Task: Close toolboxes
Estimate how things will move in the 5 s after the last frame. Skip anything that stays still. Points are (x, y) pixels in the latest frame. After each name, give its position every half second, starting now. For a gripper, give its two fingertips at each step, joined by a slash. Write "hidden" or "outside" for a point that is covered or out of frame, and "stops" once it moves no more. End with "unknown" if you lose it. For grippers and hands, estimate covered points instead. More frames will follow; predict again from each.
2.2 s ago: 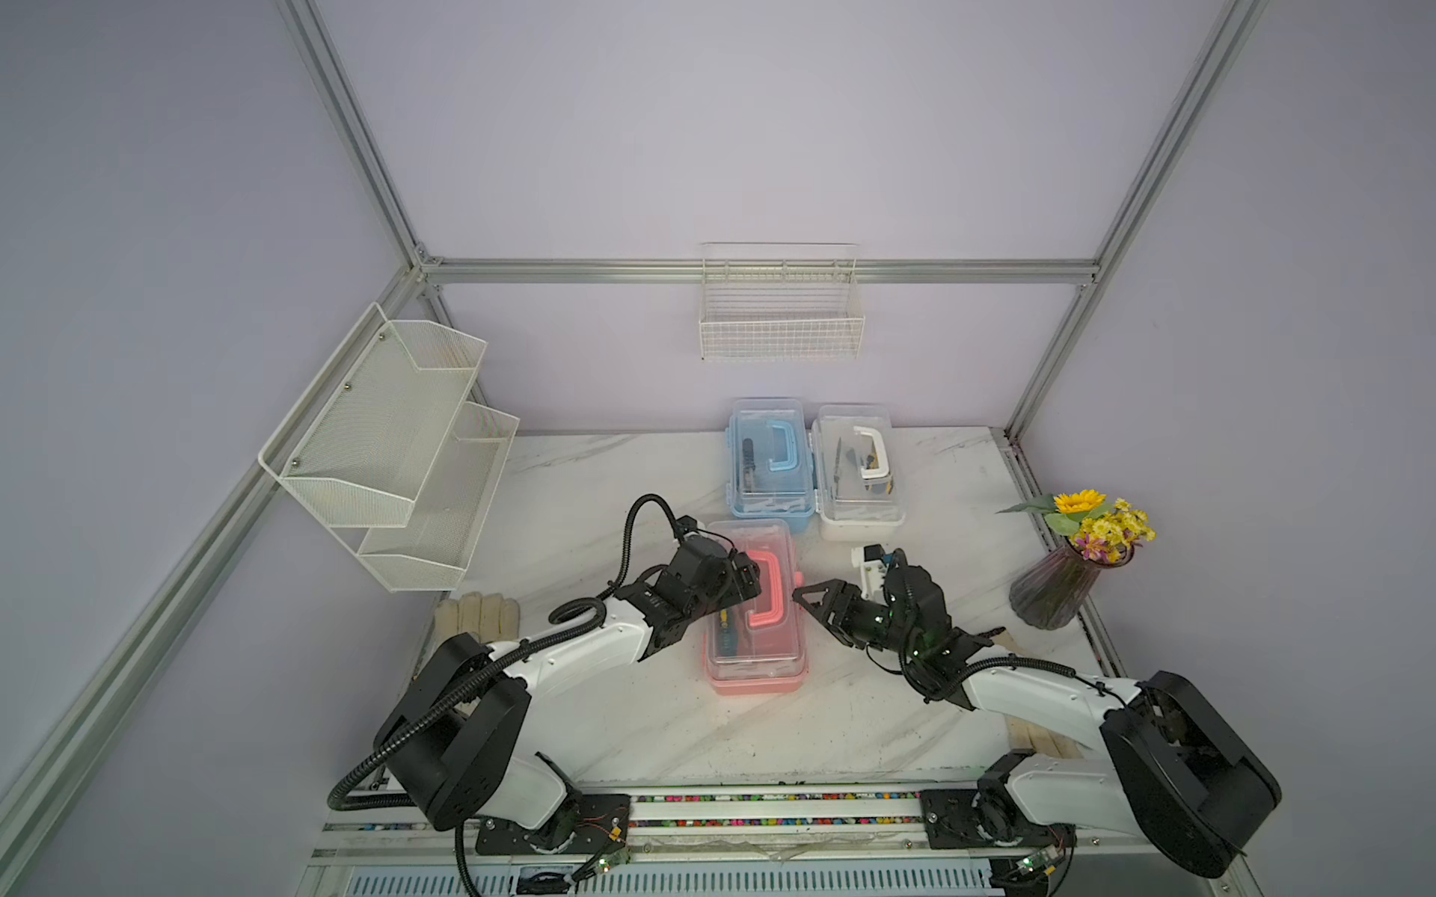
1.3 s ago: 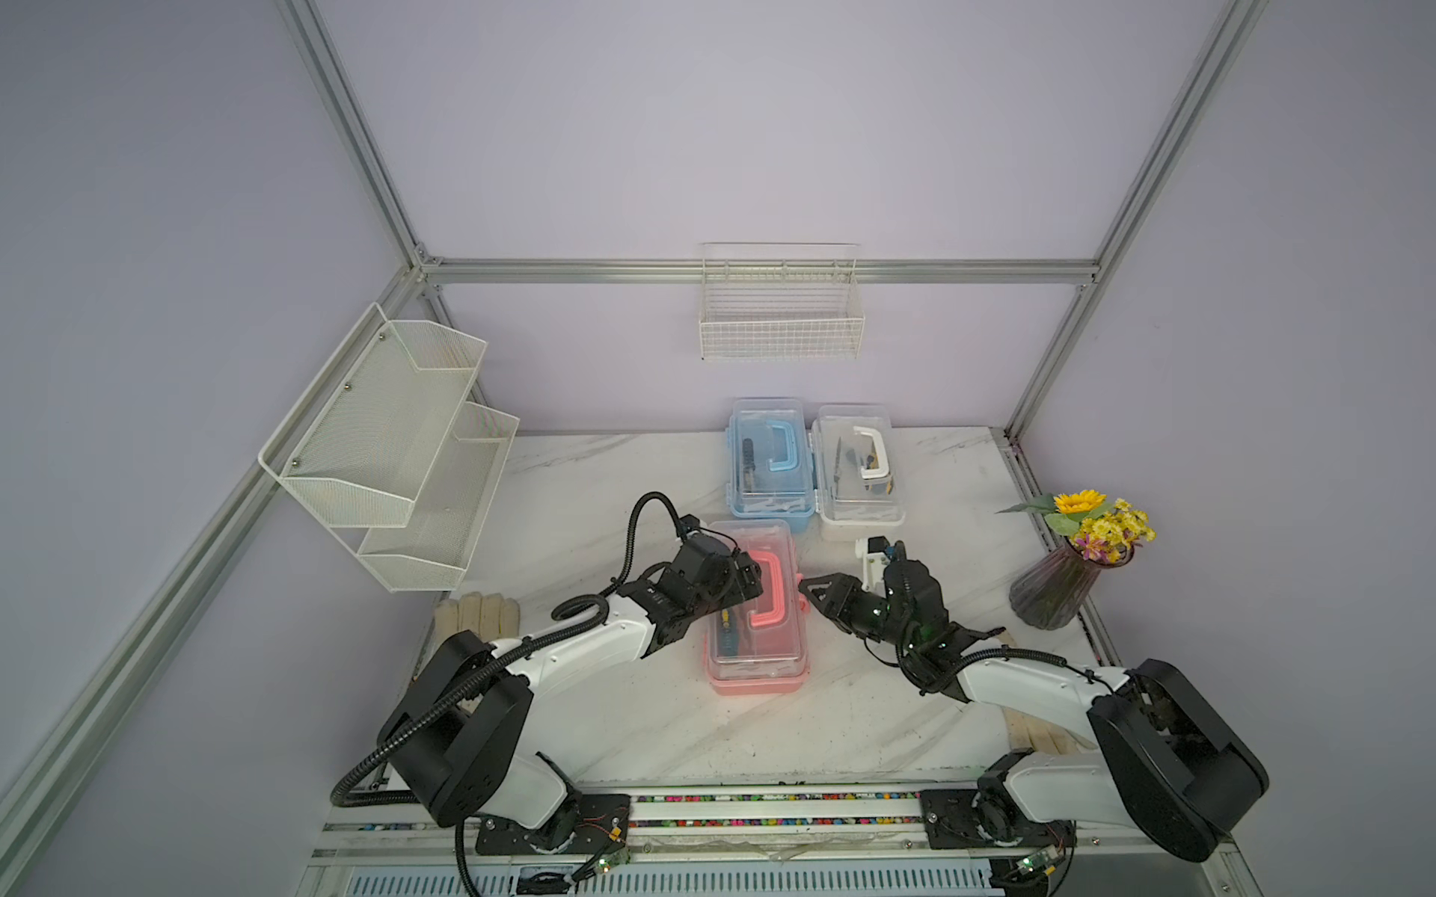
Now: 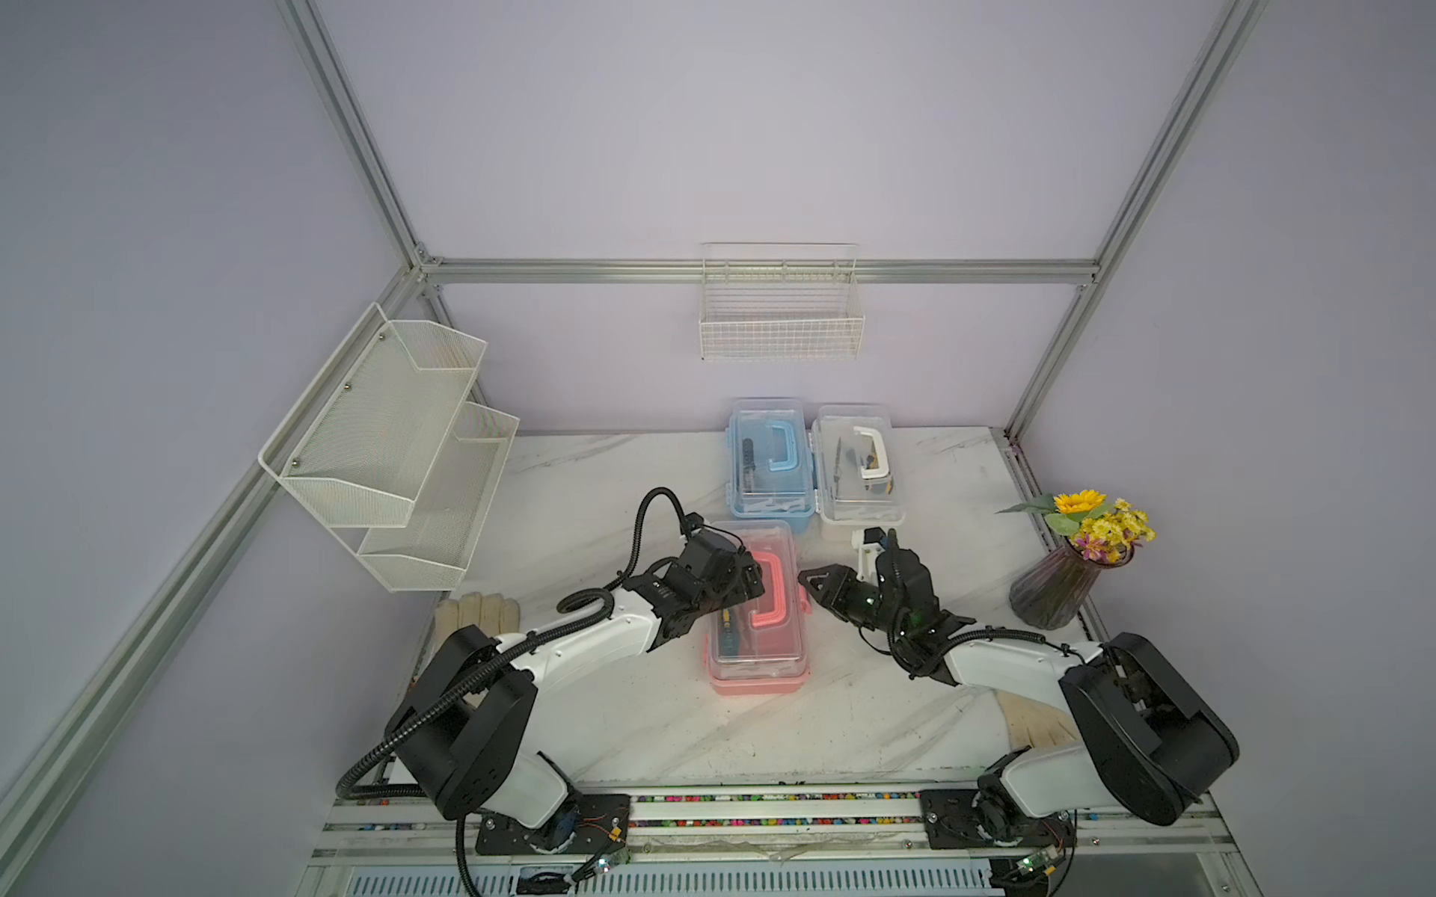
robot's right gripper: (798, 578)/(808, 586) (797, 592)/(808, 600) (802, 598)/(806, 603) (797, 594)/(799, 596) (815, 547)/(824, 555) (818, 596)/(835, 611) (803, 601)/(817, 611) (807, 597)/(816, 602) (812, 587)/(820, 591) (815, 584)/(840, 608) (809, 581)/(819, 608)

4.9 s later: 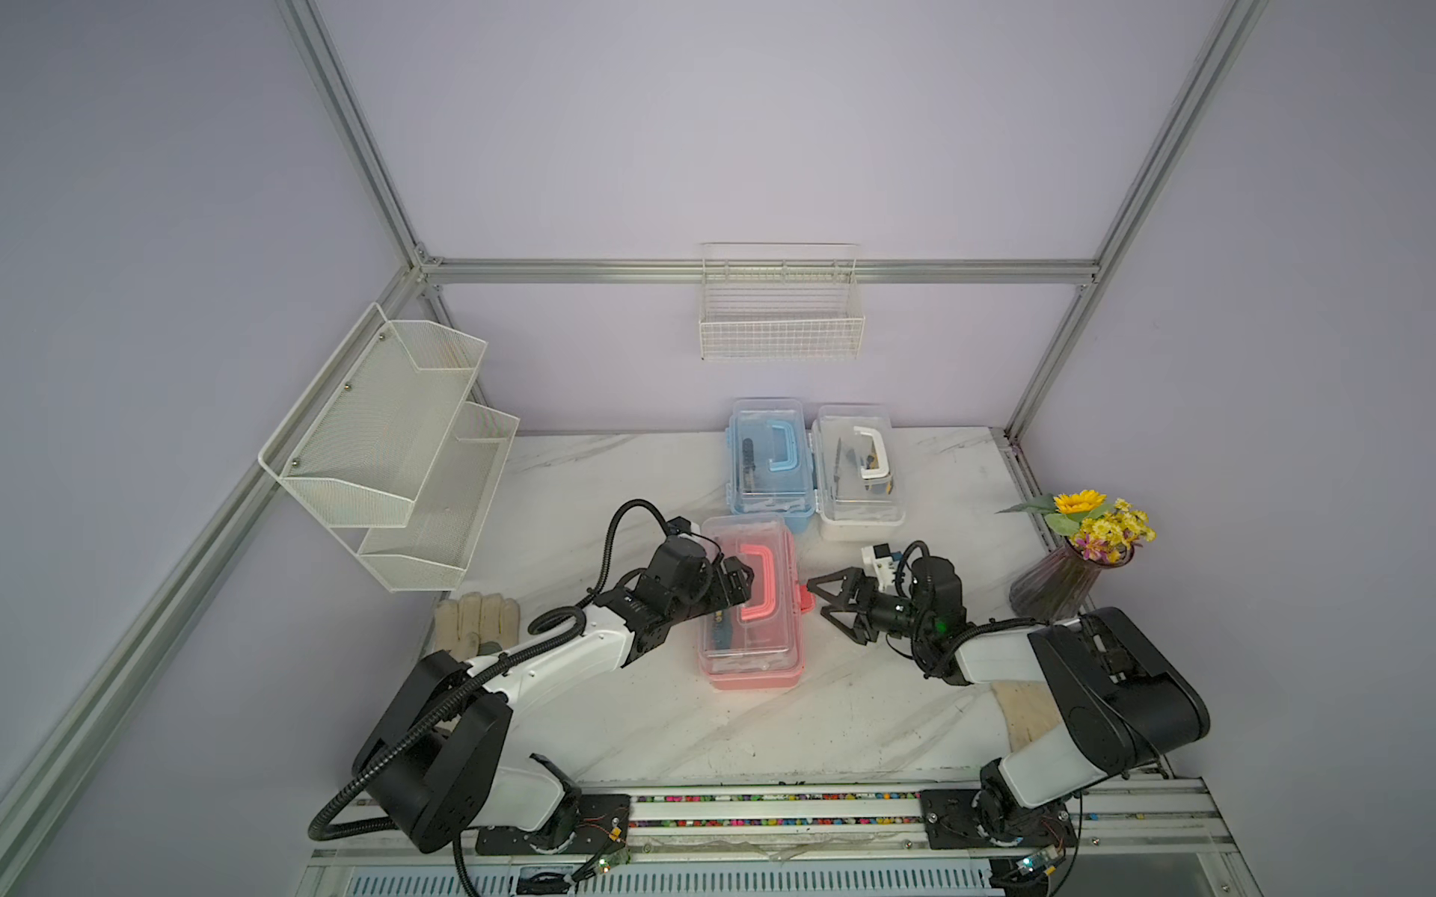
robot's left gripper: (704, 593)/(748, 579) (701, 594)/(742, 578) (701, 593)/(741, 578) (699, 592)/(743, 577) (694, 598)/(741, 583) (695, 595)/(749, 587) (714, 578)/(749, 578) (769, 602)/(771, 602) stops
robot's right gripper: (810, 584)/(823, 611) (793, 584)/(801, 608) (785, 580)/(794, 605) (787, 572)/(802, 594) (786, 577)/(807, 598) (789, 581)/(812, 601) stops

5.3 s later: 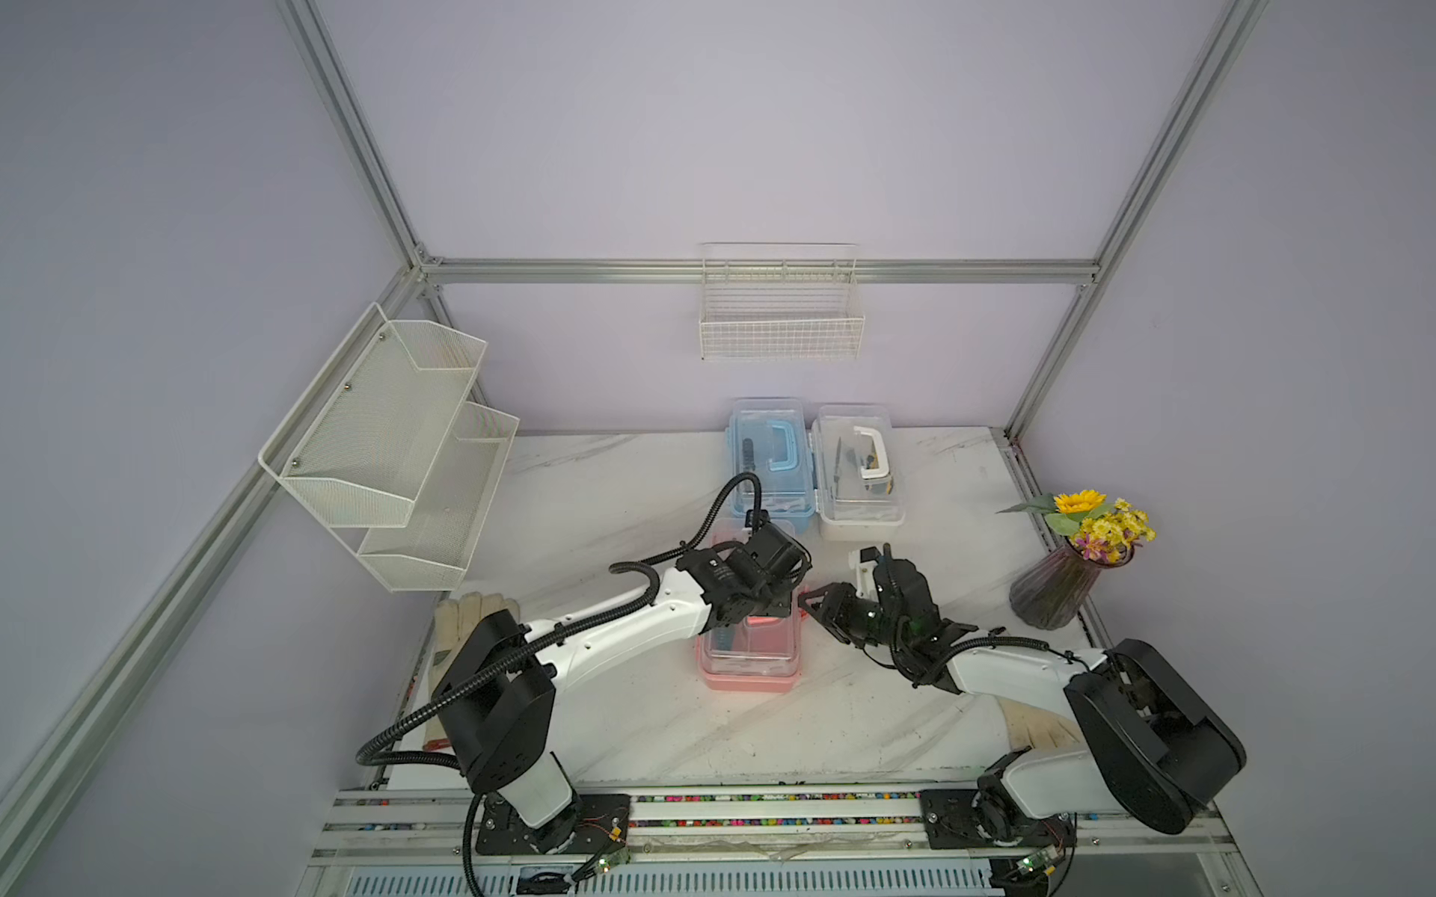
robot's right gripper: (798, 600)/(808, 610) (797, 597)/(820, 617) (798, 593)/(814, 624) (798, 581)/(801, 612) (793, 575)/(793, 608) (792, 582)/(791, 616) (791, 579)/(803, 613) (777, 582)/(807, 612) (776, 577)/(814, 598) (774, 570)/(814, 585) (783, 585)/(813, 605)

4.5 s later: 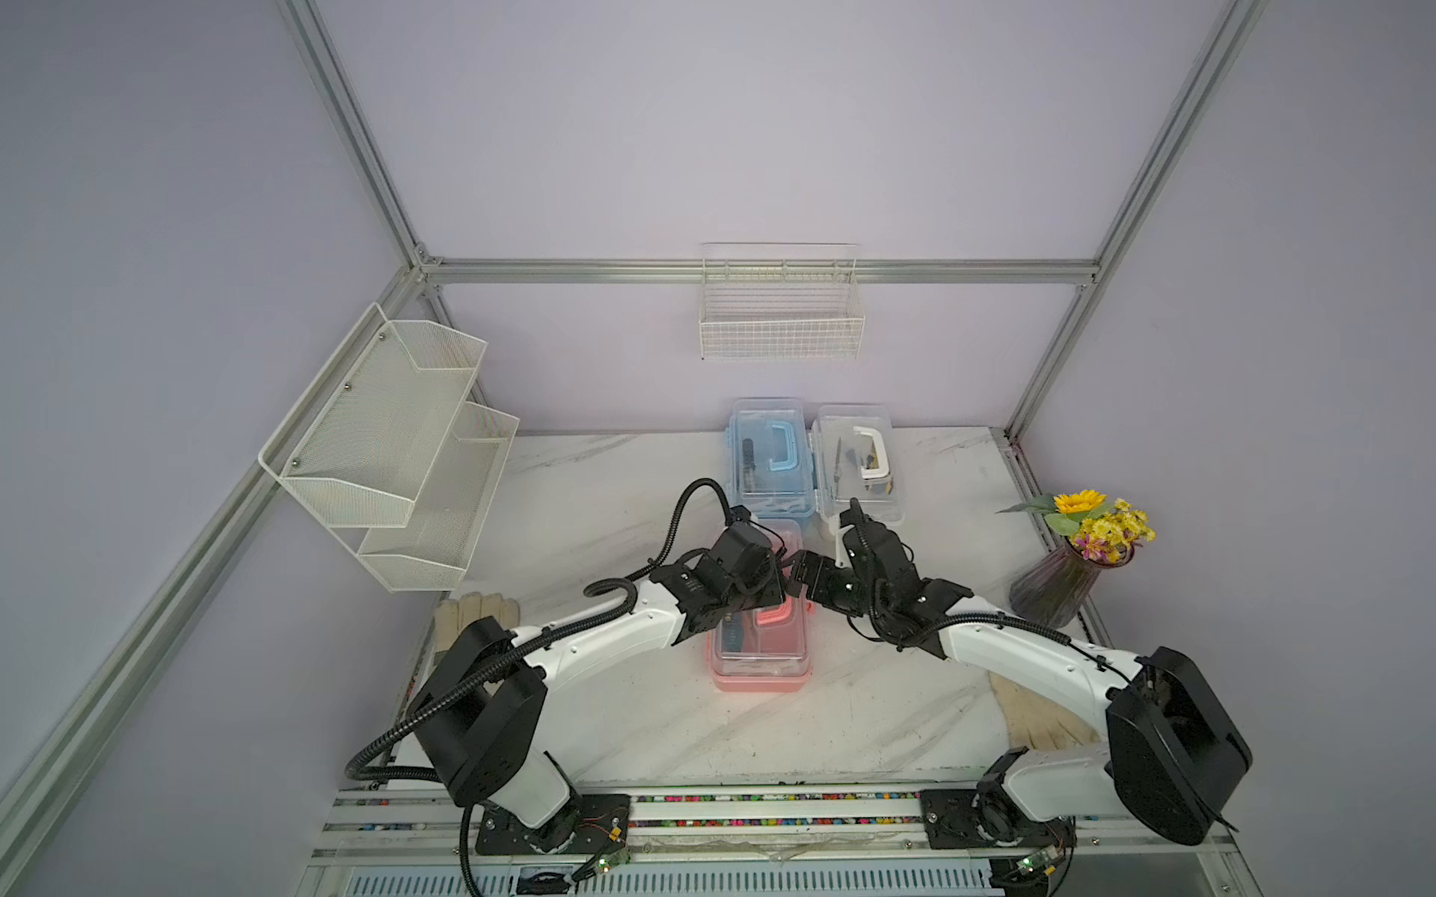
pink toolbox with clear lid: (761, 608) (761, 608) (761, 608) (761, 608) (761, 608) (761, 608) (743, 608) (711, 605) (697, 603) stops
robot's left gripper: (778, 580)/(779, 580) (778, 580)/(779, 580) (778, 580)/(779, 579) (778, 580)/(779, 579) (778, 580)/(779, 579) (774, 583)/(775, 583) (764, 582)/(766, 582) (709, 580)/(755, 569) (645, 552)/(706, 545) (644, 585)/(701, 579) (656, 583)/(697, 573)
robot's right gripper: (774, 570)/(814, 585) (783, 585)/(813, 605) (788, 580)/(815, 600) (791, 572)/(812, 588) (816, 563)/(835, 582) (821, 589)/(837, 623) (809, 580)/(814, 613) (802, 583)/(807, 616) (793, 571)/(806, 599) (785, 586)/(802, 613) (773, 597)/(791, 623)

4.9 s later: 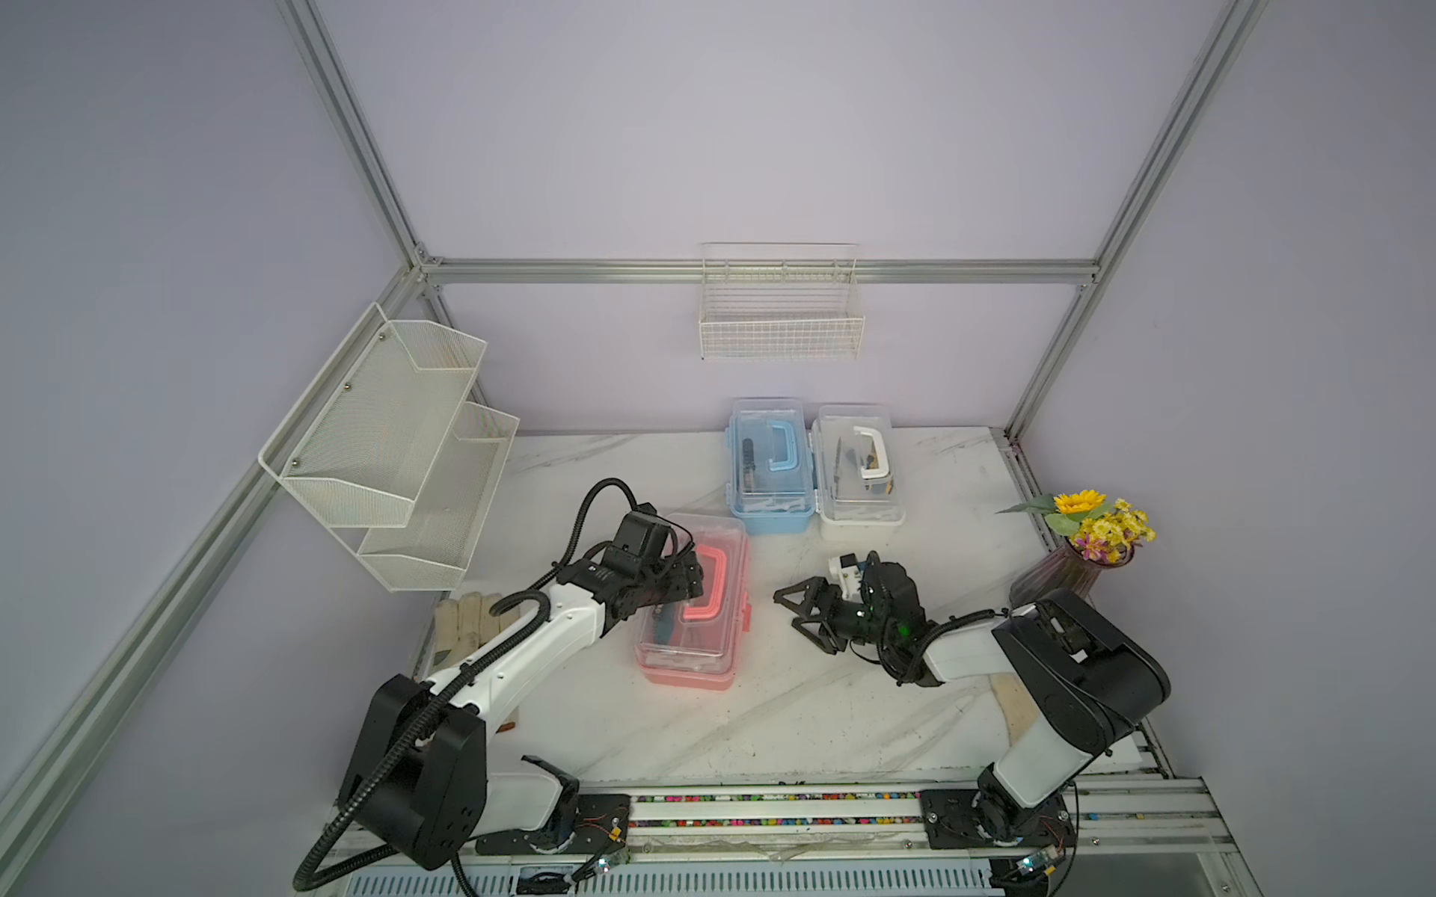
robot's right gripper: (775, 596)/(793, 624) (764, 600)/(780, 625) (753, 591)/(765, 619) (747, 578)/(753, 605) (749, 573)/(755, 600) (751, 571)/(761, 597) (750, 578)/(764, 605) (751, 581)/(763, 610) (756, 580)/(768, 604) (759, 582)/(765, 594) (764, 576)/(765, 580)

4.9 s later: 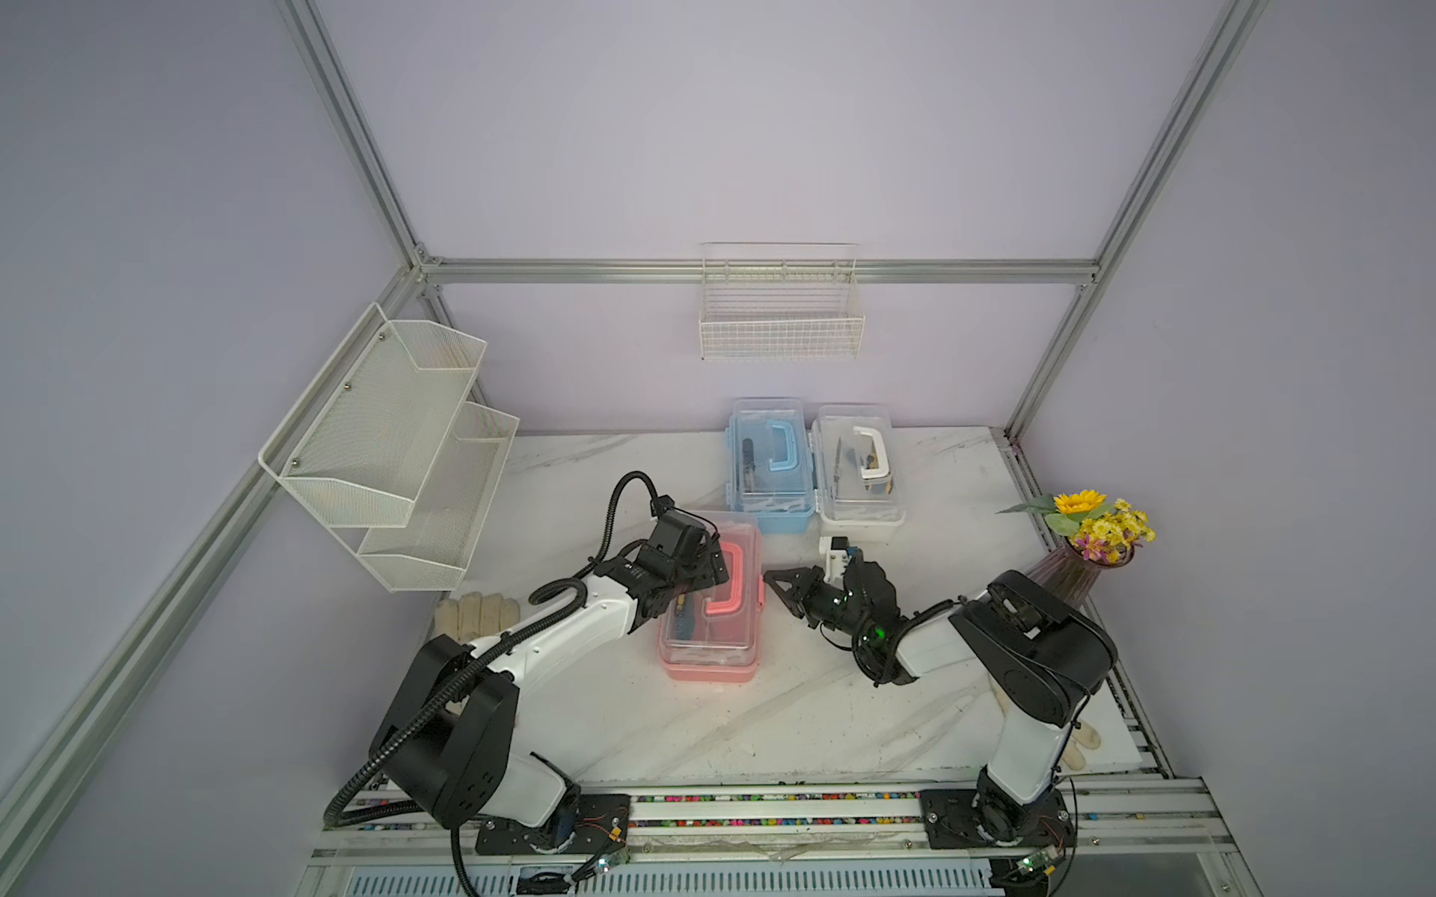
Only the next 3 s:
pink toolbox with clear lid: (711, 597) (717, 598) (731, 606) stops
robot's left gripper: (680, 574)/(725, 563) (683, 577)/(727, 565) (690, 584)/(743, 572) (623, 532)/(685, 527) (528, 565)/(586, 553) (538, 556)/(593, 548) (539, 551)/(594, 543)
robot's right gripper: (764, 577)/(765, 580) (763, 573)/(765, 577) (770, 554)/(777, 565) (867, 517)/(917, 529) (902, 546)/(955, 552) (915, 532)/(967, 540) (915, 531)/(967, 539)

